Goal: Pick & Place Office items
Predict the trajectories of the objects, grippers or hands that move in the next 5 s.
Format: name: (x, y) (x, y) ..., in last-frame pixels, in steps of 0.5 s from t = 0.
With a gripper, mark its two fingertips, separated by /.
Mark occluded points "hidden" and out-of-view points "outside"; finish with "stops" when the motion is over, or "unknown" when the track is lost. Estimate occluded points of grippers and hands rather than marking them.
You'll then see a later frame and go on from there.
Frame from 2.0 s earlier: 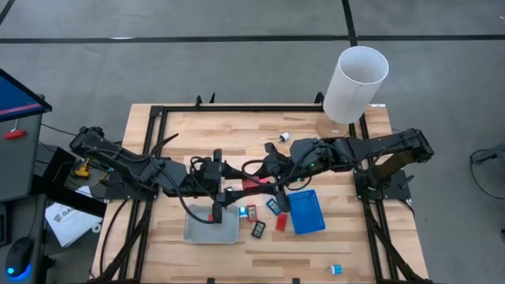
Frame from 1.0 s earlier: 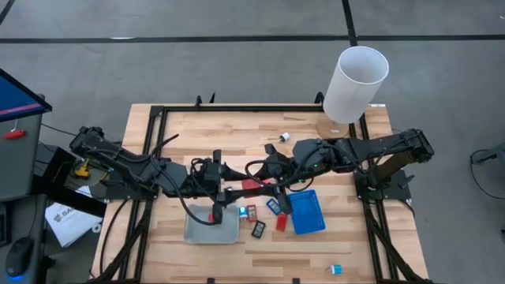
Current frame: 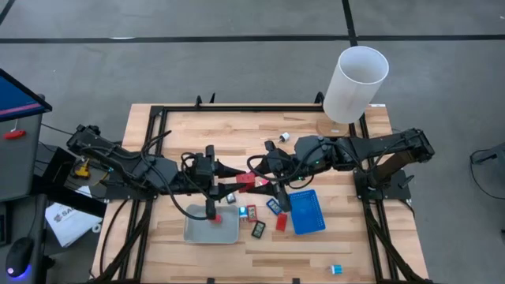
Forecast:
red block module: (245, 182) (224, 180) (201, 209) (198, 223) (203, 222) (207, 222) (212, 226) (215, 229) (214, 229) (213, 227) (214, 220)
robot's left gripper: (246, 173)/(247, 181) (228, 172)/(229, 181) (197, 202)/(197, 210) (198, 216)/(198, 223) (204, 217)/(203, 223) (207, 214)/(205, 220) (216, 222)/(215, 229) (218, 226)/(217, 232) stops
robot's right gripper: (247, 190)/(245, 178) (254, 189)/(253, 177) (256, 186)/(256, 176) (259, 177)/(260, 168) (256, 171)/(257, 164) (254, 159)/(254, 153) (254, 158)/(254, 152) (255, 161)/(256, 154) stops

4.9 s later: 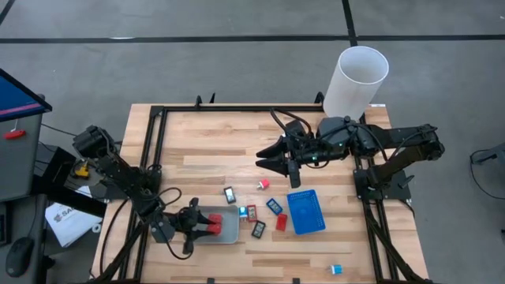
red block module: (214, 228) (214, 189) (223, 167) (230, 162) (231, 161) (231, 162) (232, 166) (233, 170) (229, 165) (221, 187) (214, 210)
robot's left gripper: (215, 226)/(215, 233) (213, 181)/(212, 187) (213, 150)/(210, 155) (224, 153)/(221, 158) (222, 149)/(219, 154) (224, 153)/(220, 158) (229, 162)/(225, 167) (230, 169)/(226, 175) (221, 158)/(220, 165) (209, 183)/(209, 189) (206, 224)/(205, 231)
robot's right gripper: (256, 163)/(256, 156) (253, 166)/(253, 158) (244, 182)/(243, 175) (244, 182)/(243, 175) (244, 181)/(243, 173) (243, 178)/(242, 170) (243, 177)/(242, 169) (243, 176)/(242, 169) (246, 175)/(245, 168) (253, 180)/(251, 172) (254, 180)/(253, 173)

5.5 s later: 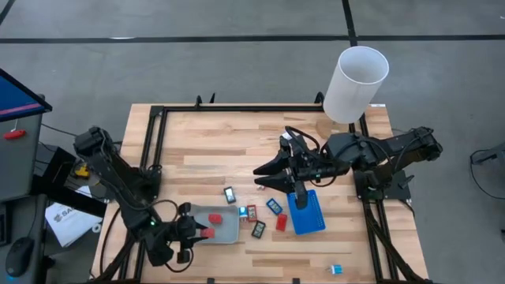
robot's left gripper: (207, 231)/(207, 238) (210, 225)/(210, 232) (210, 226)/(210, 232) (211, 225)/(211, 232) (212, 224)/(212, 230) (220, 207)/(220, 212) (234, 180)/(234, 183) (252, 178)/(253, 192) (260, 180)/(264, 193) (264, 175)/(269, 188) (263, 178)/(266, 189)
robot's right gripper: (255, 181)/(254, 174) (256, 184)/(255, 177) (257, 186)/(255, 179) (257, 186)/(255, 179) (256, 186)/(255, 179) (256, 186)/(255, 179) (257, 189)/(256, 182) (278, 185)/(277, 177) (292, 182)/(291, 174) (297, 178)/(297, 170) (299, 177)/(298, 169)

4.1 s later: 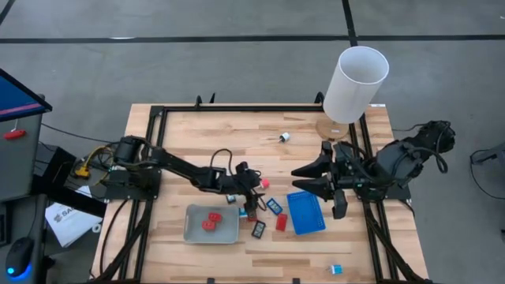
pink-red push button: (263, 185) (263, 185) (263, 185) (263, 185) (267, 176) (230, 187) (223, 202) (226, 217) (228, 226) hidden hidden
robot's left gripper: (262, 180)/(265, 193) (263, 175)/(267, 188) (263, 178)/(266, 188) (262, 184)/(265, 190) (268, 177)/(270, 183) (233, 182)/(234, 189) (193, 216)/(193, 224) (217, 223)/(216, 230) (227, 225)/(226, 233) (229, 231)/(227, 238) (230, 230)/(228, 239)
robot's right gripper: (292, 182)/(292, 174) (298, 177)/(297, 170) (299, 177)/(298, 169) (302, 180)/(300, 172) (305, 183)/(303, 174) (302, 177)/(301, 168) (300, 172)/(299, 163) (300, 172)/(299, 163) (300, 174)/(299, 165) (301, 178)/(300, 169) (301, 179)/(300, 170)

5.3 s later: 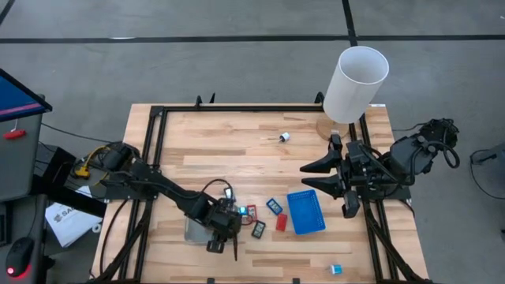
robot's left gripper: (232, 227)/(230, 237) (250, 201)/(249, 212) (252, 201)/(250, 215) (249, 189)/(249, 203) (225, 162)/(225, 177) (213, 157)/(214, 174) (206, 147)/(208, 165) (205, 142)/(209, 159) (209, 143)/(213, 160) (210, 141)/(215, 157) (206, 140)/(211, 156)
robot's right gripper: (301, 179)/(300, 170) (301, 180)/(300, 171) (303, 183)/(301, 173) (305, 188)/(304, 179) (286, 207)/(285, 197) (260, 206)/(261, 194) (254, 216)/(254, 203) (243, 218)/(240, 204) (251, 212)/(250, 197) (252, 210)/(250, 196) (244, 222)/(240, 208)

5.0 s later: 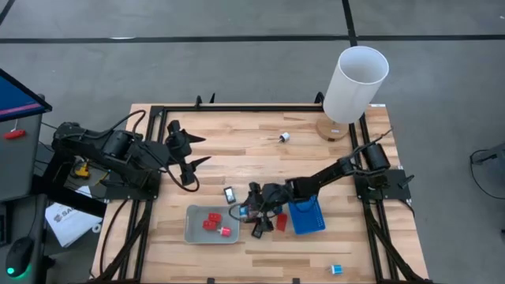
robot's right gripper: (244, 222)/(240, 208) (243, 218)/(241, 204) (244, 219)/(242, 206) (244, 218)/(242, 205) (243, 216)/(242, 203) (242, 220)/(241, 212) (242, 215)/(242, 215) (238, 213)/(236, 202) (237, 219)/(232, 202) (240, 222)/(234, 207) (240, 220)/(237, 210)

